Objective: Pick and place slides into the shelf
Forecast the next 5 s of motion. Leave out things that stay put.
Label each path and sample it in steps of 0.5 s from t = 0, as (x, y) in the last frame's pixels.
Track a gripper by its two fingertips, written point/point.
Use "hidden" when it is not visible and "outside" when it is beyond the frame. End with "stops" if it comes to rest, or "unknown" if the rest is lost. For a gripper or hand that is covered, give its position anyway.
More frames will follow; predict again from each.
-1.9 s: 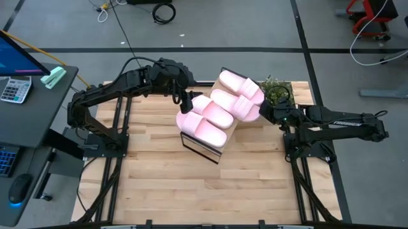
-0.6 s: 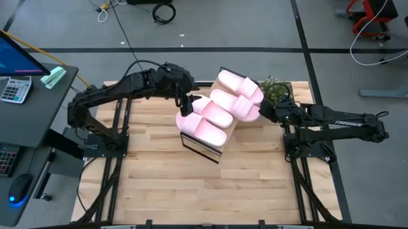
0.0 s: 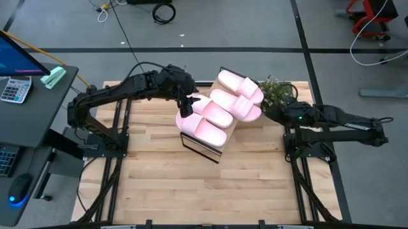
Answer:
robot's left gripper: (199, 92)/(200, 99) (204, 90)/(205, 96) (216, 96)/(217, 98) (201, 100)/(202, 100) (176, 102)/(176, 102) (151, 99)/(151, 99) (154, 109)/(154, 109) (149, 108)/(149, 108) (151, 112)/(151, 112) (156, 122)/(156, 122) (157, 126)/(157, 126)
robot's right gripper: (264, 114)/(268, 116) (268, 120)/(269, 120) (277, 114)/(277, 114) (280, 113)/(280, 113) (278, 114)/(278, 114) (272, 114)/(272, 114) stops

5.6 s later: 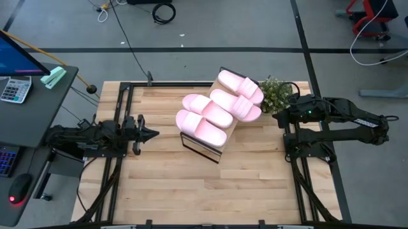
robot's right gripper: (272, 116)/(272, 116) (275, 114)/(275, 114) (267, 110)/(267, 110) (259, 120)/(259, 120) (264, 122)/(264, 122) (261, 125)/(261, 125) (256, 129)/(256, 129) (254, 133)/(254, 133) stops

